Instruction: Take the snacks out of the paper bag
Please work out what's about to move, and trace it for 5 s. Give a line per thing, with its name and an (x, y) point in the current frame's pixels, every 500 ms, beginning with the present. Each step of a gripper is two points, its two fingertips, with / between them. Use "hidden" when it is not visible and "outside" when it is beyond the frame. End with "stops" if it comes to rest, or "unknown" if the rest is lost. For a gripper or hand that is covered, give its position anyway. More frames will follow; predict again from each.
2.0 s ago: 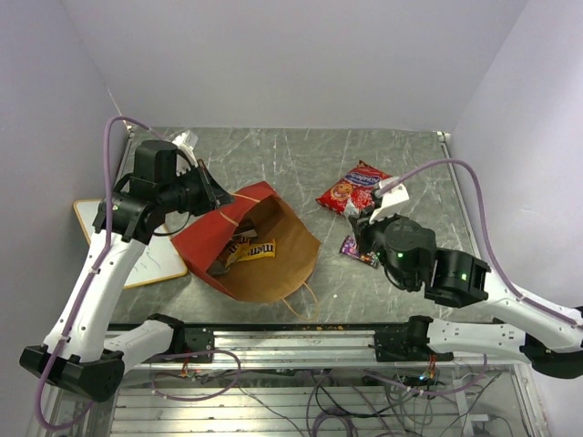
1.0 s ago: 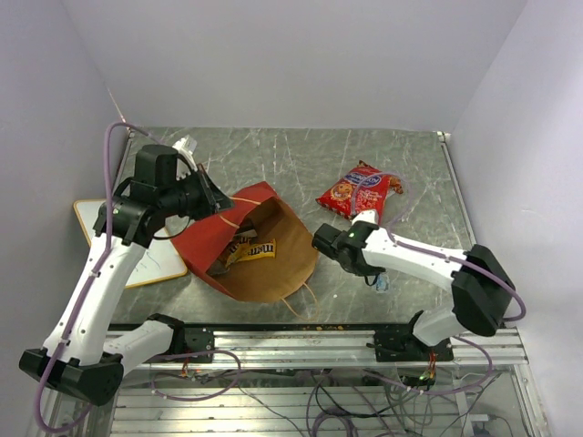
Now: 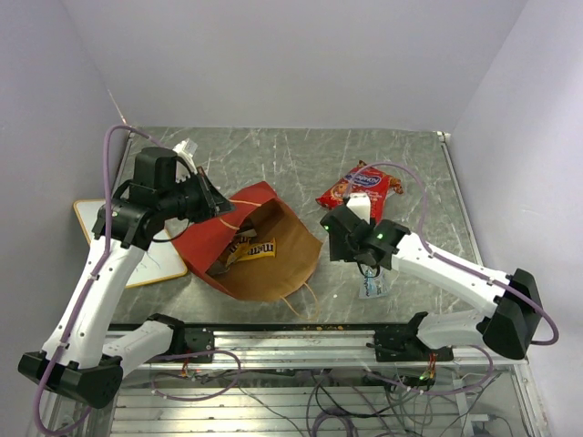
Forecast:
yellow M&M's packet: (255, 250) (255, 250) (255, 250) (255, 250) hidden hidden hidden (265, 259) (293, 245) (320, 215) hidden
robot's right gripper: (338, 251)/(360, 249) (305, 240)/(325, 234) (270, 275)/(282, 252) (275, 285)/(274, 263) (264, 262)/(264, 241) (264, 258)/(264, 239) (262, 250)/(262, 248) (276, 250)/(276, 249) (293, 258)/(294, 257) (357, 215)/(359, 215) (394, 250)/(396, 250)

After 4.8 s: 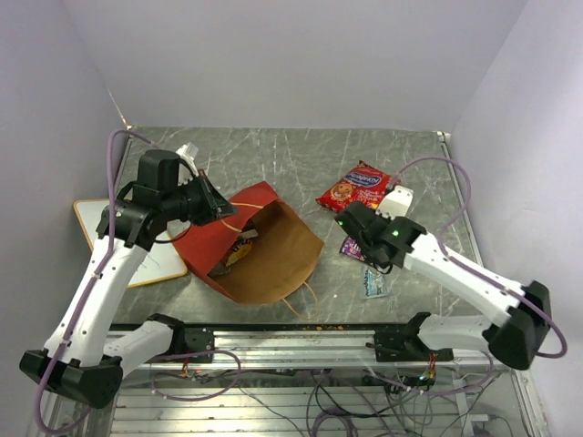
robot's right gripper: (379, 232)/(380, 233) (401, 270)/(403, 271) (386, 240)/(405, 250) (333, 220)/(348, 212) (276, 278)/(275, 253) (252, 257)/(246, 236) (253, 261)/(246, 244) (247, 252)/(242, 236) (245, 246)/(244, 240) (248, 241)/(247, 239) (258, 243)/(258, 241)

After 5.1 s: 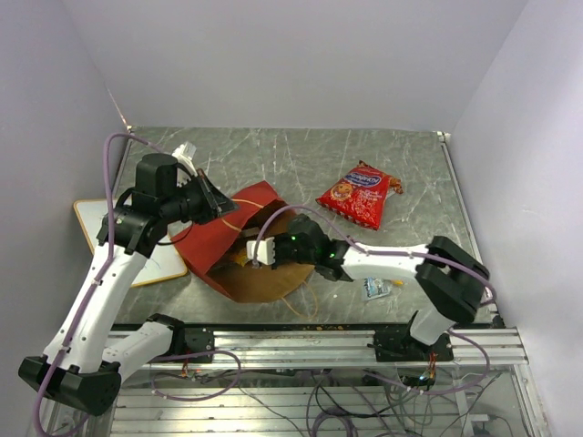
second yellow M&M's packet: (244, 256) (270, 248) (292, 200) (349, 168) hidden (390, 258) (385, 251) (385, 249) hidden (385, 249) (385, 249)
robot's left gripper: (238, 206)/(238, 206) (239, 208)/(239, 208) (240, 213)/(240, 213) (240, 217)/(240, 217) (239, 217)/(239, 217) (240, 219)/(240, 219) (239, 219)/(239, 219) (238, 218)/(238, 218) (237, 216)/(237, 216) (239, 205)/(239, 205) (240, 210)/(240, 210)
robot's right gripper: (262, 244)/(262, 242) (289, 238)/(290, 236) (311, 205)/(313, 203) (348, 181)/(350, 181) (399, 236)/(400, 237) (393, 255)/(394, 256) (386, 230)/(398, 239) (342, 207)/(351, 202) (273, 270)/(271, 250) (250, 271)/(245, 253) (239, 267)/(233, 250)

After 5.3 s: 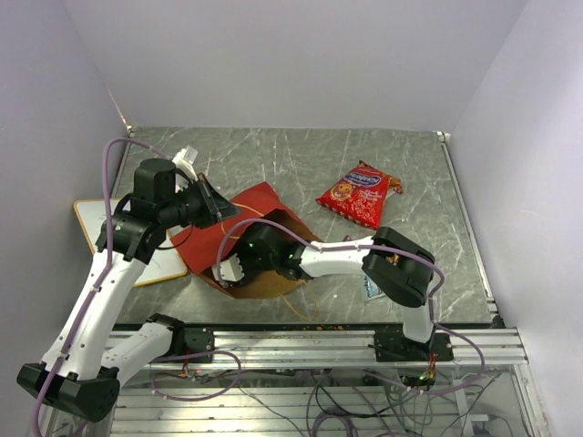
second light blue snack packet: hidden hidden (255, 246) (277, 243) hidden hidden hidden (415, 254) (416, 253) (416, 253) hidden
robot's left gripper: (241, 210)/(241, 210) (238, 213)/(238, 213) (236, 214)/(236, 214) (236, 219)/(236, 219) (238, 219)/(238, 219) (239, 224)/(239, 224) (238, 225)/(238, 225) (236, 227)/(236, 227) (238, 221)/(238, 221) (235, 216)/(235, 216) (237, 203)/(237, 203)
robot's right gripper: (234, 268)/(229, 253) (229, 259)/(229, 258) (251, 254)/(251, 253) (279, 258)/(280, 257) (329, 210)/(330, 210) (391, 227)/(393, 228) (411, 236)/(412, 236) (398, 244)/(409, 248) (359, 205)/(382, 205) (276, 266)/(278, 237) (247, 259)/(244, 237)

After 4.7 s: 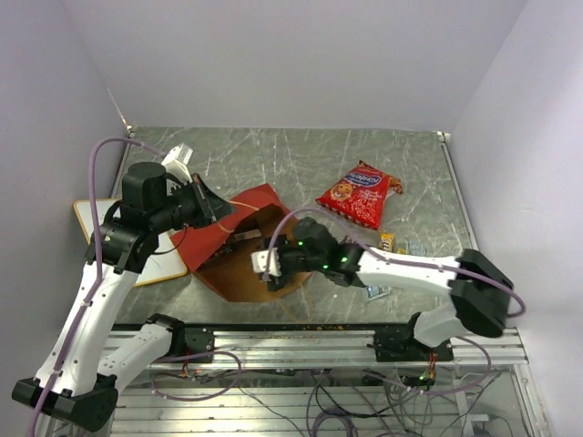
brown and white snack bar: (245, 236) hidden hidden hidden hidden (225, 246) (255, 244) (281, 228) (319, 151) hidden (400, 238)
robot's left gripper: (235, 208)/(235, 208) (238, 201)/(238, 201) (238, 197)/(238, 197) (241, 192)/(241, 192) (240, 195)/(240, 195) (234, 197)/(234, 197) (230, 198)/(230, 198) (229, 202)/(229, 202) (231, 207)/(231, 207) (244, 211)/(244, 211) (248, 222)/(248, 222)
robot's right gripper: (260, 275)/(255, 249) (243, 243)/(241, 223) (248, 243)/(245, 224) (244, 236)/(242, 218) (242, 228)/(242, 223) (250, 230)/(249, 226) (270, 243)/(270, 239) (291, 234)/(292, 229) (329, 173)/(333, 171) (397, 228)/(401, 229) (393, 236)/(401, 238)

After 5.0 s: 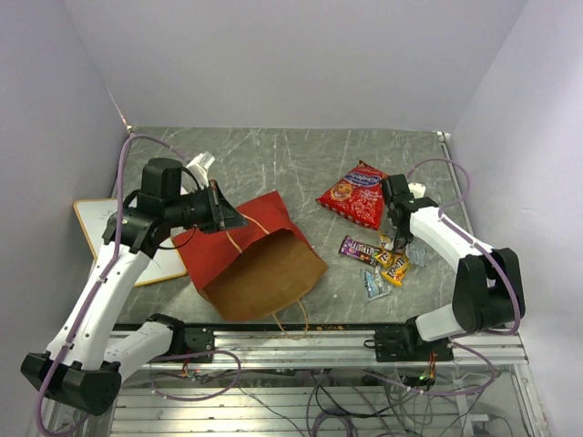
red paper bag: (250, 257) (250, 257) (249, 255) (248, 255) (247, 255) (246, 253) (244, 251) (242, 249) (243, 250) (248, 242) (258, 227)
purple M&M's packet: hidden hidden hidden (219, 254) hidden hidden hidden (210, 261) (234, 255) (275, 221) (324, 165)
robot's left gripper: (248, 222)/(248, 222) (245, 225)/(245, 225) (239, 225)/(239, 225) (238, 216)/(238, 216) (241, 209)/(241, 209) (245, 205)/(245, 205) (248, 200)/(248, 200) (249, 204)/(249, 204) (248, 200)/(248, 200) (253, 187)/(253, 187) (259, 162)/(259, 162)
robot's right gripper: (392, 236)/(402, 239) (368, 208)/(393, 212) (288, 250)/(299, 224) (258, 282)/(252, 258) (248, 273)/(241, 253) (233, 265)/(228, 247) (222, 261)/(217, 243) (216, 247)/(215, 242) (245, 250)/(245, 249) (283, 235)/(283, 233) (328, 176)/(329, 174)

